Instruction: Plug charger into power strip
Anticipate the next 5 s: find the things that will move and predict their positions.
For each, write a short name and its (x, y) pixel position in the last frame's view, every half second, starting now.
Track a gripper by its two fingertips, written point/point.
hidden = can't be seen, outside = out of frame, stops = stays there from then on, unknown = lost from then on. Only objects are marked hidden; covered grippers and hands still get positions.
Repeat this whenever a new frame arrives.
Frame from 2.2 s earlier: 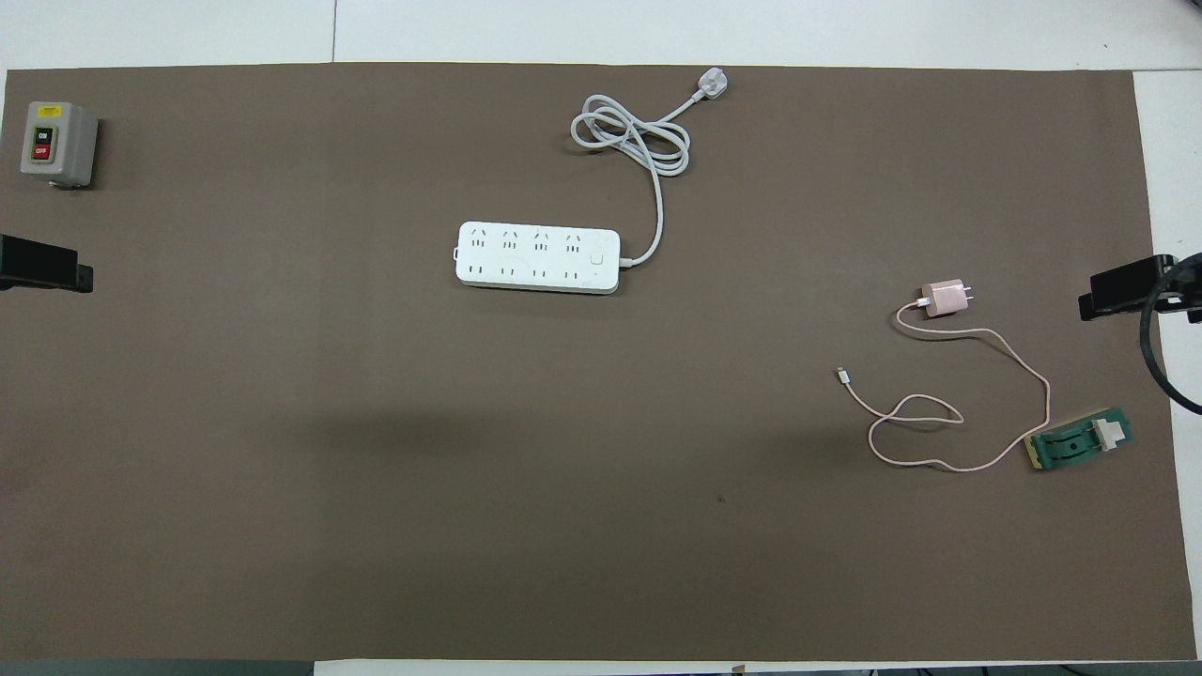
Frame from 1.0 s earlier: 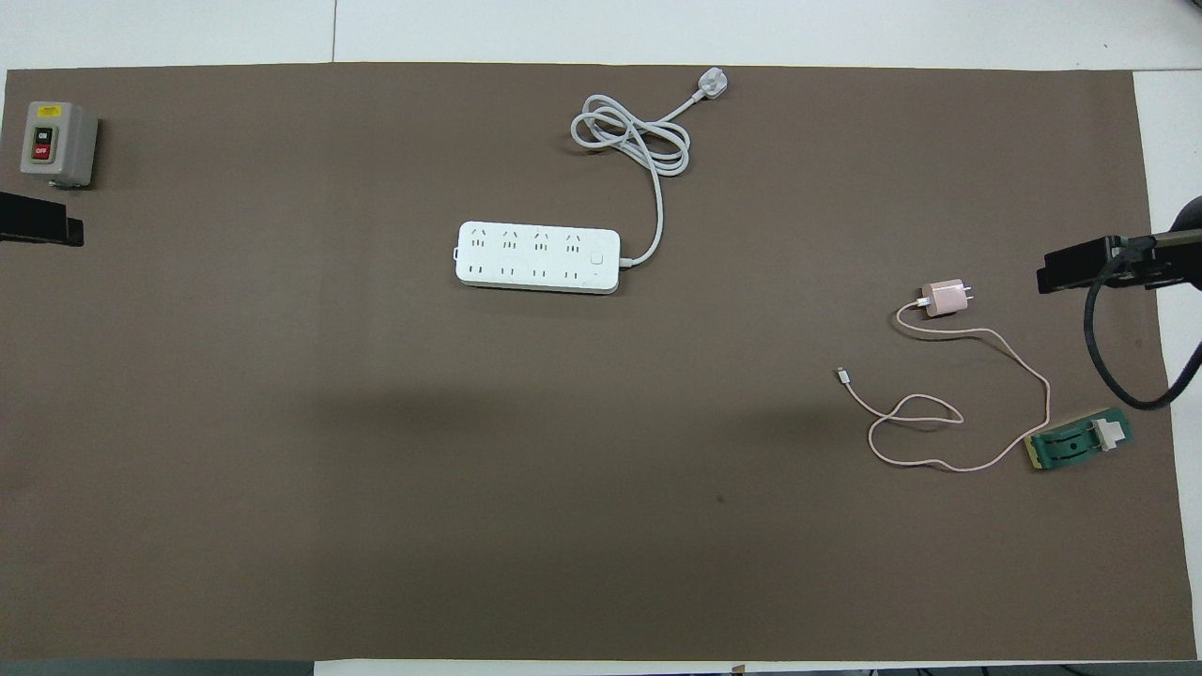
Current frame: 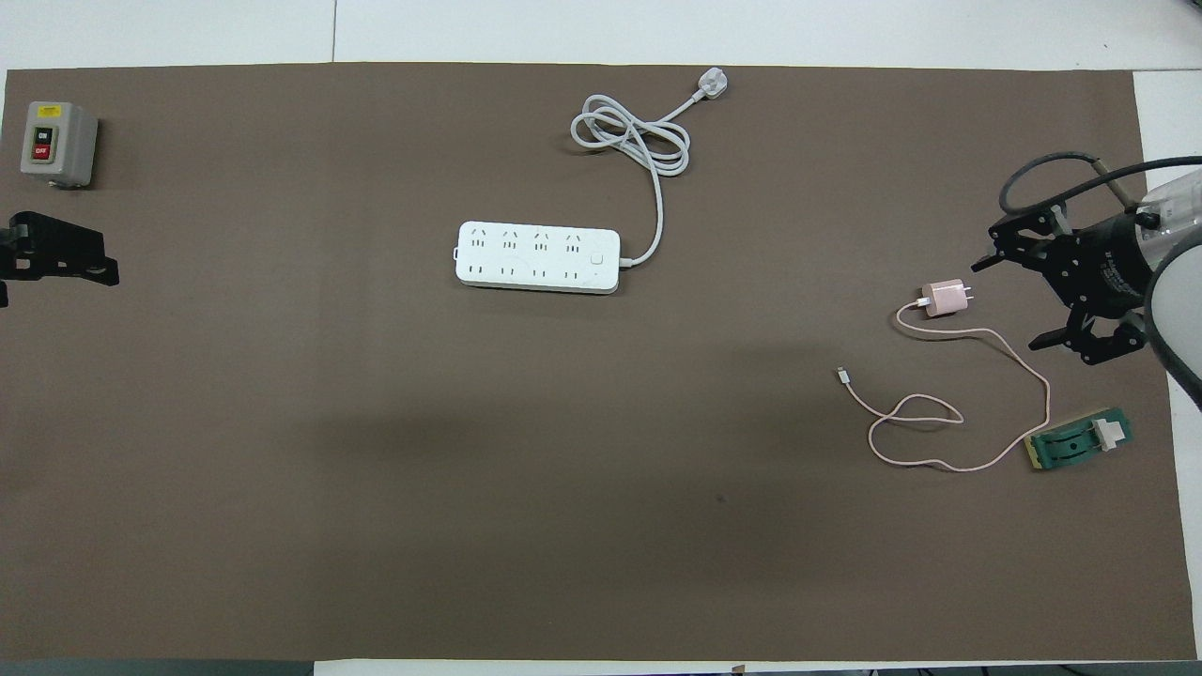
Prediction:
robot's left gripper: (105, 273)/(0, 295) (131, 266)/(30, 306) (279, 265)/(194, 306) (329, 221)/(261, 277) (399, 170)/(342, 220) (429, 137)/(396, 174) (436, 168)/(430, 195) (463, 211)/(468, 229) (520, 245)/(528, 264) (509, 313)/(516, 329) (508, 332)/(515, 344)
robot's right gripper: (1034, 338)/(980, 267) (992, 329)/(970, 253) (967, 328)/(943, 259) (964, 310)/(941, 246) (961, 310)/(936, 247) (959, 322)/(931, 262) (963, 332)/(937, 273) (968, 332)/(942, 272) (970, 335)/(944, 275) (965, 333)/(943, 279) (948, 315)/(937, 284)

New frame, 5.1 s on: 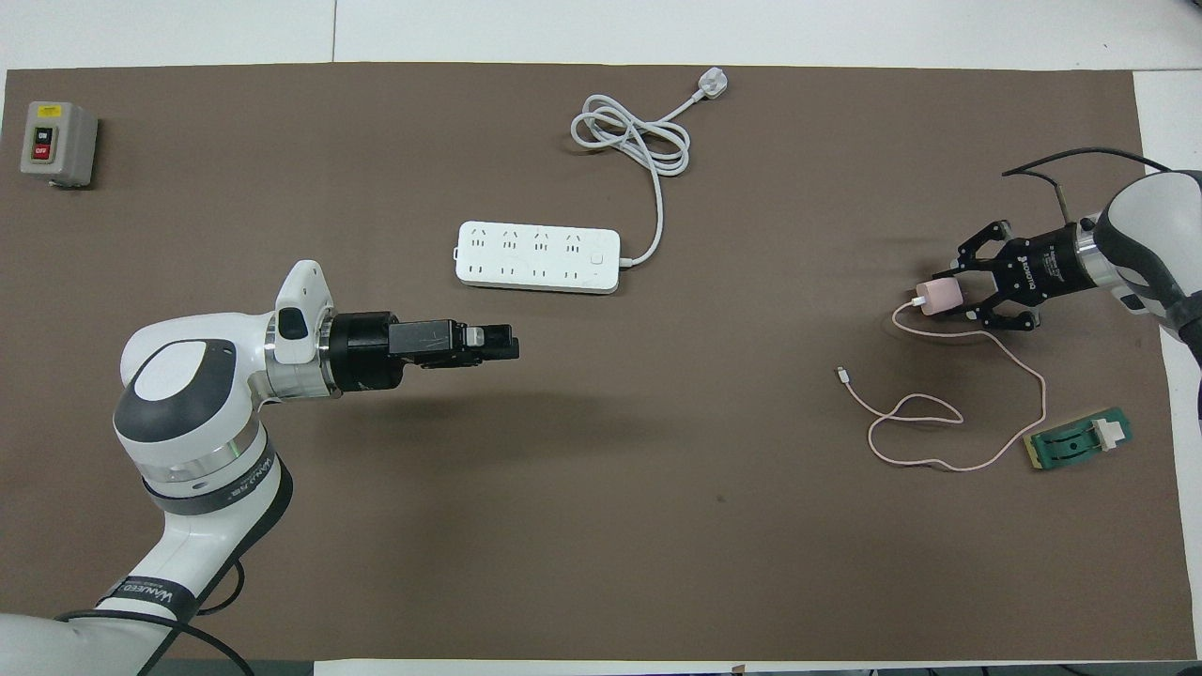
pink charger with cable: (941, 295) (881, 247) (766, 236) (635, 280) (584, 332) (589, 329) (573, 327) stops
robot's left gripper: (508, 333)/(515, 344) (511, 339)/(521, 348) (511, 339)/(522, 348) (514, 340)/(525, 347) (513, 333)/(524, 340) (515, 320)/(522, 328) (547, 309)/(546, 316) (553, 308)/(550, 315) (555, 307)/(551, 314) (557, 307)/(551, 315) (568, 312)/(560, 319)
robot's right gripper: (947, 310)/(936, 279) (896, 260)/(889, 225) (780, 254)/(776, 217) (637, 306)/(633, 266) (592, 355)/(588, 315) (598, 351)/(595, 311) (577, 352)/(575, 311) stops

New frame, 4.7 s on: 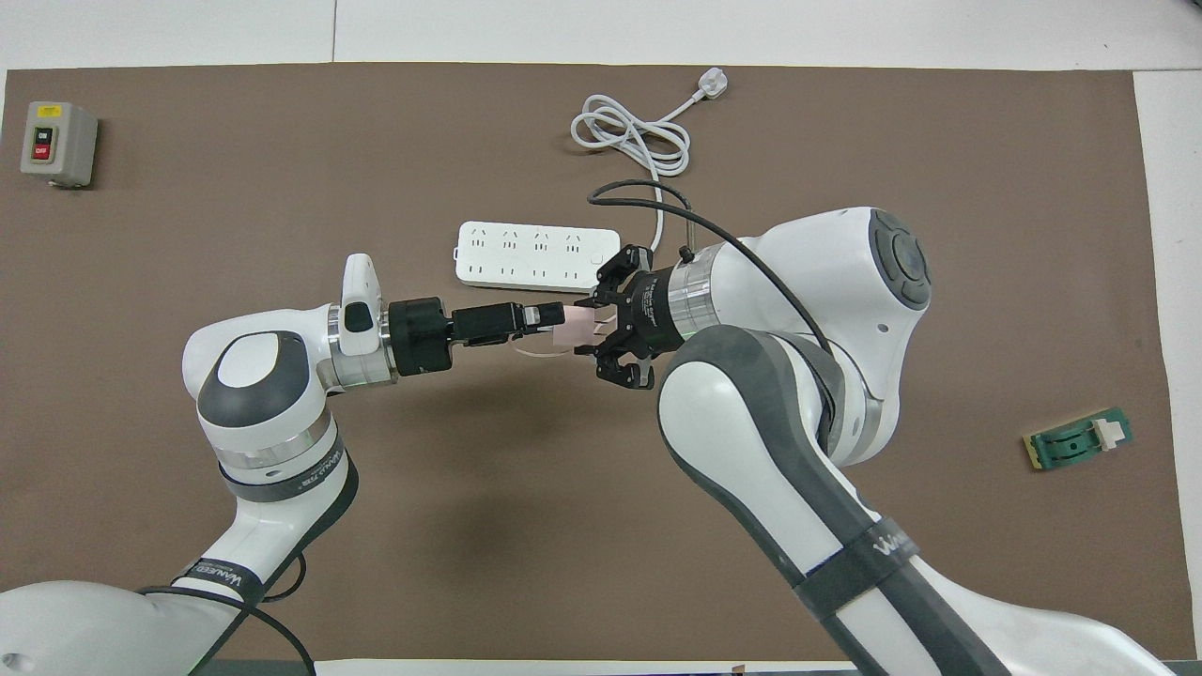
pink charger with cable: (575, 325) (570, 328) (569, 327) (569, 327) (558, 310) (460, 272) (301, 278) (183, 291) (143, 268) (110, 249) (123, 248)
robot's left gripper: (559, 308)/(553, 316) (570, 311)/(563, 318) (574, 310)/(570, 313) (574, 310)/(570, 313) (564, 297)/(561, 300) (468, 255)/(466, 257) (292, 242)/(281, 248) (186, 275)/(163, 289) (153, 244)/(127, 258) (111, 229)/(88, 253) (135, 227)/(120, 257)
robot's right gripper: (581, 349)/(581, 309) (576, 351)/(576, 311) (578, 349)/(578, 309) (578, 349)/(578, 309) (602, 362)/(599, 282) (701, 334)/(677, 257) (871, 325)/(819, 255) (991, 339)/(913, 290) (984, 338)/(901, 301) (1025, 313)/(934, 303) (1056, 318)/(964, 312)

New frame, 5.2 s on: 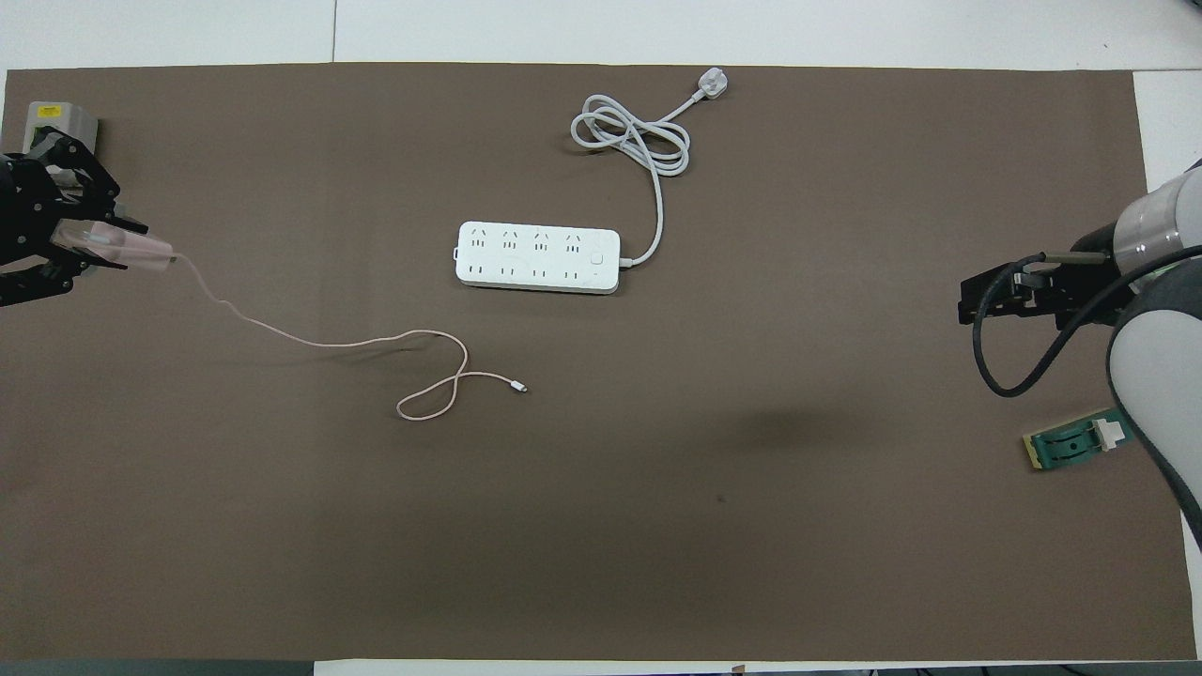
pink charger with cable: (128, 248) (161, 246) (292, 230) (232, 270) (145, 269) (30, 161) (85, 76) (239, 81) hidden hidden hidden
robot's left gripper: (130, 229)/(115, 259) (126, 237)/(117, 268) (286, 214)/(279, 243) (264, 281)/(243, 302) (128, 266)/(104, 289) outside (52, 52)/(59, 89) (226, 58)/(233, 93) (386, 145)/(385, 174) (433, 210)/(429, 234) (461, 247)/(457, 269)
robot's right gripper: (1057, 318)/(966, 312) (1074, 314)/(983, 311) (1111, 309)/(1018, 305) (1122, 309)/(1028, 304) (1140, 306)/(1042, 302) stops

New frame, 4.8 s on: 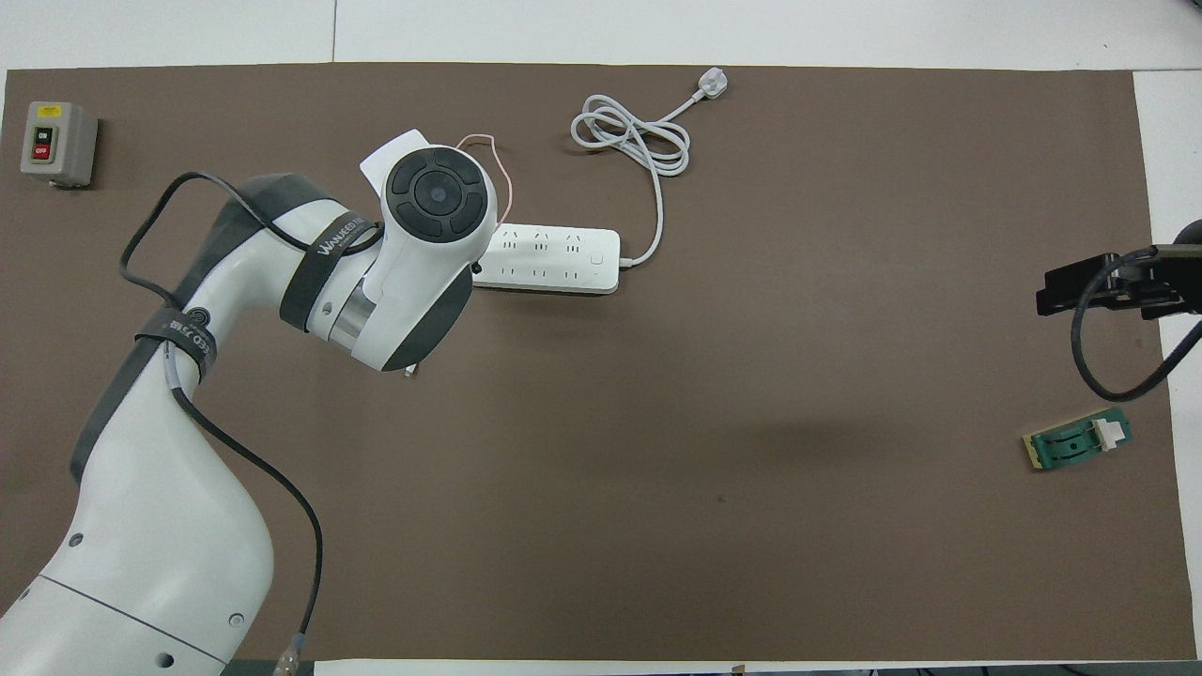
robot's left gripper: (450, 234)/(446, 257) (466, 253)/(461, 275) (456, 259)/(450, 281) (447, 256)/(441, 278) (455, 244)/(449, 266) (456, 247)/(451, 268) (457, 247)/(454, 269) (460, 250)/(457, 271) stops

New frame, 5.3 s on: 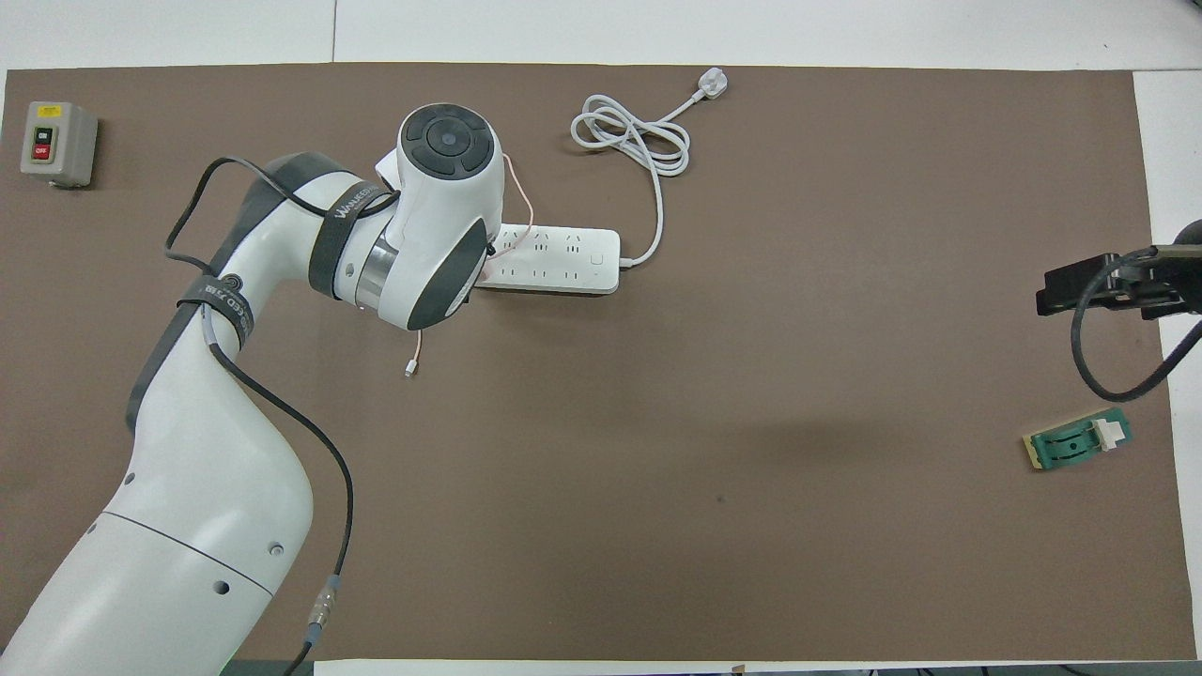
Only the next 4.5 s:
robot's left gripper: (463, 255)/(462, 277) (464, 256)/(462, 277) (473, 256)/(470, 291) (436, 209)/(427, 281) (340, 190)/(298, 266) (136, 211)/(44, 271) (16, 248)/outside (20, 305)/outside (10, 316)/outside (35, 320)/outside

